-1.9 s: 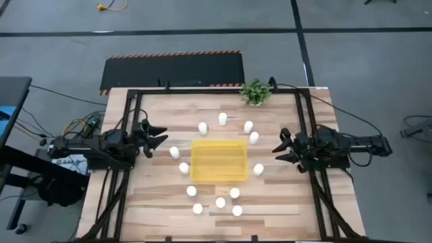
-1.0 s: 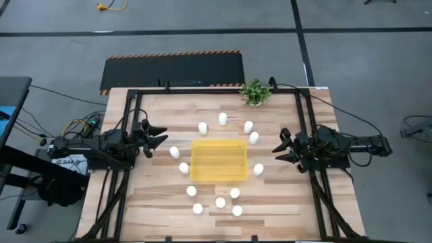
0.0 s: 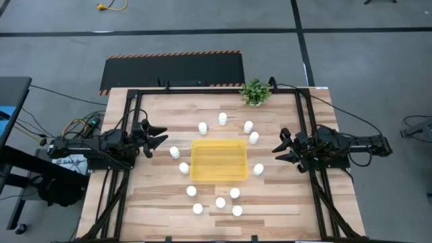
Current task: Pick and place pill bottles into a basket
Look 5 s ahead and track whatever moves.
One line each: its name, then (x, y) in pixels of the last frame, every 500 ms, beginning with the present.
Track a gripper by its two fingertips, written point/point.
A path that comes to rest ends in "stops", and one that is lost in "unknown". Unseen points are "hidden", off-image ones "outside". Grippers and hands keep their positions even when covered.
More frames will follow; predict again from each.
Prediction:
robot's right gripper: (275, 158)/(272, 153) (275, 158)/(272, 153) (275, 158)/(272, 153) (275, 158)/(272, 153) (276, 149)/(274, 144) (283, 121)/(282, 117) (271, 136)/(272, 130) (269, 160)/(269, 154) (268, 172)/(266, 161) (265, 174)/(263, 163) (262, 173)/(260, 162)

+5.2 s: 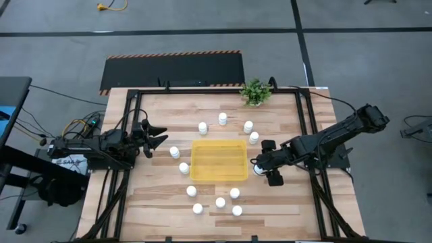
white pill bottle: (258, 169) (257, 171) (257, 171) (257, 171) (257, 170) (256, 159) (251, 151) (241, 153) (231, 156) (223, 160) (221, 163)
robot's right gripper: (262, 173)/(260, 162) (262, 174)/(260, 163) (260, 174)/(258, 163) (260, 172)/(258, 165) (260, 171)/(258, 164) (258, 162)/(257, 155) (254, 154)/(252, 147) (239, 154)/(237, 147) (234, 159)/(231, 152) (224, 161)/(221, 154) (222, 164)/(220, 157)

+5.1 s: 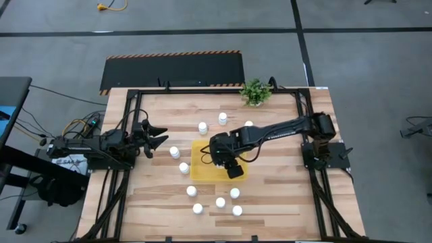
robot's right gripper: (222, 165)/(220, 159) (221, 166)/(218, 160) (220, 164)/(218, 157) (219, 162)/(216, 155) (219, 162)/(217, 155) (223, 163)/(221, 156) (223, 163)/(220, 156) (223, 165)/(220, 155) (222, 162)/(219, 152) (231, 144)/(227, 133) (240, 137)/(239, 124)

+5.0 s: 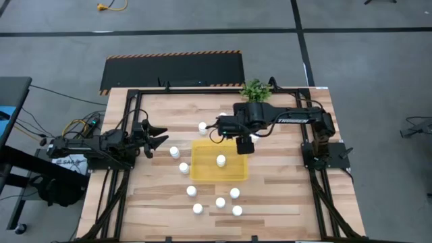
robot's right gripper: (240, 137)/(239, 124) (251, 120)/(254, 107) (263, 110)/(267, 99) (261, 128)/(266, 118) (262, 142)/(264, 132) (257, 144)/(258, 134) (258, 142)/(258, 131) (257, 141)/(258, 131) (255, 139)/(256, 129) stops

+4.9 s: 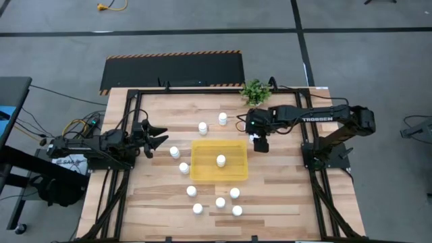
robot's left gripper: (168, 130)/(169, 136) (170, 144)/(168, 152) stops

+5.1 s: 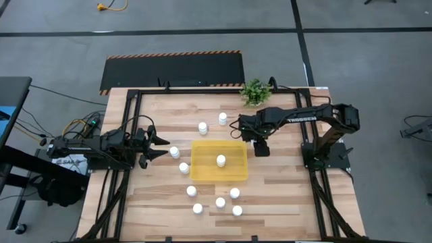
white pill bottle: (254, 140) (252, 138) (246, 147) (237, 155) (232, 156) (230, 154) (231, 152) (233, 151) stops
robot's right gripper: (256, 146)/(255, 139) (256, 146)/(254, 138) (247, 153)/(246, 146) (241, 160)/(240, 153) (235, 161)/(234, 153) (233, 158)/(232, 150) (235, 154)/(234, 147) (236, 156)/(235, 149) (238, 157)/(238, 150) stops

